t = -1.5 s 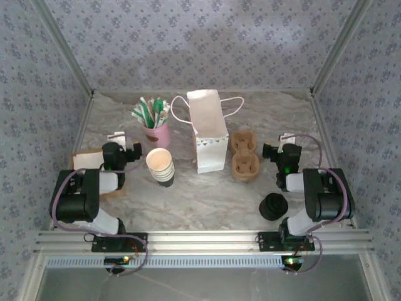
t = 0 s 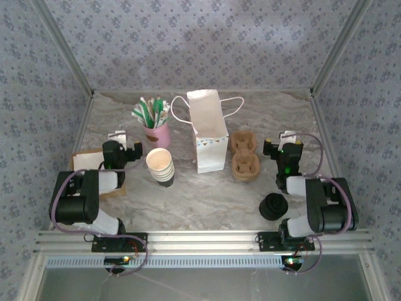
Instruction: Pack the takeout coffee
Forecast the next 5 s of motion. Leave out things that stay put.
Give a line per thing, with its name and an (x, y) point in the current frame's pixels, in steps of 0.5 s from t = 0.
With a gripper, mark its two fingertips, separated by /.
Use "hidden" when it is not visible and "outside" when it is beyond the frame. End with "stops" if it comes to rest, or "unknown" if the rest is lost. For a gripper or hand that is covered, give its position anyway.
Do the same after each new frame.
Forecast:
green paper cup: (160, 162) (160, 162) (160, 162) (160, 162) (160, 162) (160, 162) (160, 162) (159, 162) (159, 161) (169, 161) (178, 160)
robot's left gripper: (115, 144)/(136, 142) (111, 132)/(134, 131) (109, 128)/(132, 122) (132, 144)/(150, 138) (154, 154)/(169, 154) (163, 161)/(171, 162) (166, 161)/(169, 162) (166, 162)/(167, 163) (165, 158)/(165, 158) (164, 153)/(164, 153) (171, 149)/(171, 149)
robot's right gripper: (270, 140)/(292, 142) (272, 129)/(297, 131) (280, 128)/(303, 136) (270, 139)/(288, 149) (269, 142)/(283, 156) (264, 142)/(273, 156) (237, 159)/(251, 164) (232, 164)/(248, 166) (231, 164)/(247, 166) (230, 163)/(247, 165) (234, 158)/(253, 161)

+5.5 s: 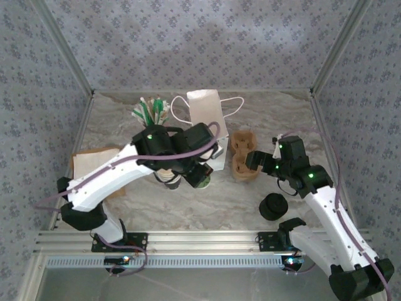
green paper cup: (200, 177) (210, 196) (211, 197) (208, 193) stops
robot's left gripper: (202, 174)/(202, 174) (219, 193)/(219, 193) (222, 196)/(222, 196) (213, 190)/(222, 199) (208, 165)/(227, 183) (203, 161)/(221, 178) (197, 155)/(215, 174) stops
robot's right gripper: (249, 159)/(270, 165) (260, 162)/(281, 171) (263, 164)/(284, 174) (263, 165)/(284, 176) (270, 167)/(292, 180) (275, 185)/(298, 200) (270, 192)/(290, 206) (269, 192)/(288, 205) (262, 189)/(281, 201) (262, 185)/(283, 197) (264, 192)/(284, 204)

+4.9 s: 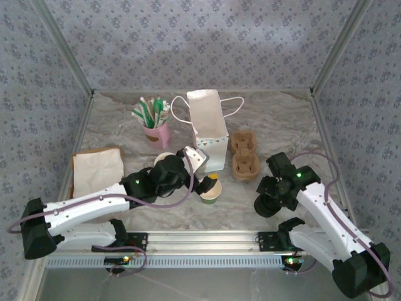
black cup lid: (269, 201) (269, 201) (269, 200) (269, 199) (270, 198) (271, 196) (272, 194) (264, 189) (242, 183) (223, 179) (216, 182)
robot's left gripper: (197, 156)/(215, 174) (198, 156)/(215, 175) (198, 157)/(216, 175) (198, 157)/(216, 175) (198, 157)/(216, 175) (198, 157)/(216, 175) (201, 159)/(217, 177) (194, 157)/(211, 176) (180, 159)/(199, 175) (161, 166)/(180, 178) (161, 168)/(181, 179)
robot's right gripper: (264, 191)/(284, 203) (265, 194)/(282, 206) (264, 194)/(280, 204) (265, 194)/(281, 204) (265, 193)/(282, 204) (265, 193)/(281, 203) (266, 193)/(281, 203) (265, 183)/(280, 193) (241, 175)/(257, 178) (214, 179)/(231, 175) (201, 184)/(218, 178)

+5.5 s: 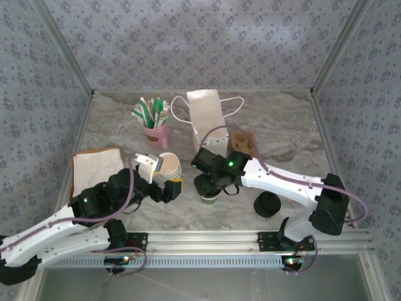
robot's left gripper: (162, 168)/(182, 180) (163, 169)/(183, 181) (163, 170)/(183, 181) (163, 170)/(184, 181) (164, 170)/(185, 181) (166, 169)/(187, 180) (167, 169)/(187, 180) (167, 169)/(188, 180) (187, 176)/(193, 179) (204, 186)/(204, 186) (208, 190)/(208, 190)
robot's right gripper: (202, 186)/(218, 179) (202, 188)/(218, 181) (201, 189)/(218, 181) (201, 190)/(217, 182) (201, 190)/(217, 182) (202, 192)/(218, 184) (202, 192)/(219, 184) (203, 192)/(223, 182) (221, 185)/(230, 183) (220, 185)/(220, 185) (220, 187)/(220, 187)

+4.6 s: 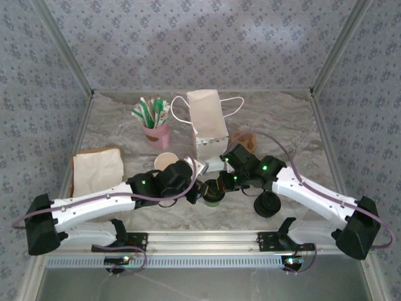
robot's left gripper: (206, 186)/(206, 187) (209, 190)/(209, 190) (209, 190)/(209, 190) (208, 190)/(208, 190) (207, 190)/(207, 190) (207, 190)/(207, 190) (207, 190)/(207, 190) (207, 190)/(207, 190) (207, 189)/(208, 190) (202, 168)/(218, 177) (180, 162)/(201, 174)
robot's right gripper: (220, 185)/(220, 185) (220, 187)/(220, 186) (220, 187)/(220, 186) (222, 188)/(224, 188) (220, 194)/(222, 194) (220, 193)/(221, 193) (220, 192)/(221, 192) (220, 191)/(221, 191) (220, 189)/(222, 189) (227, 176)/(238, 176) (230, 177)/(250, 173)

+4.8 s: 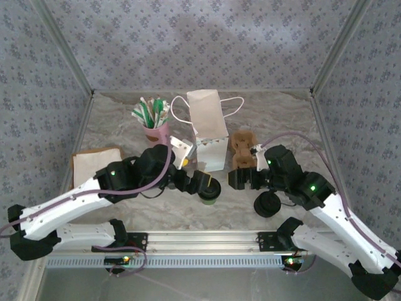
robot's left gripper: (188, 162)/(209, 175) (179, 162)/(201, 174) (183, 158)/(204, 168) (170, 132)/(188, 137) (172, 128)/(189, 131) (162, 139)/(178, 142) (162, 146)/(177, 149) (162, 145)/(178, 148) (162, 145)/(178, 148) (163, 145)/(178, 148) (167, 144)/(182, 148)
robot's right gripper: (229, 177)/(248, 174) (233, 174)/(254, 173) (241, 162)/(262, 166) (239, 150)/(259, 155) (241, 140)/(254, 147) (243, 141)/(257, 144) (240, 149)/(253, 149) (239, 151)/(251, 150) (239, 152)/(250, 152) (242, 151)/(251, 151) (247, 148)/(255, 149)

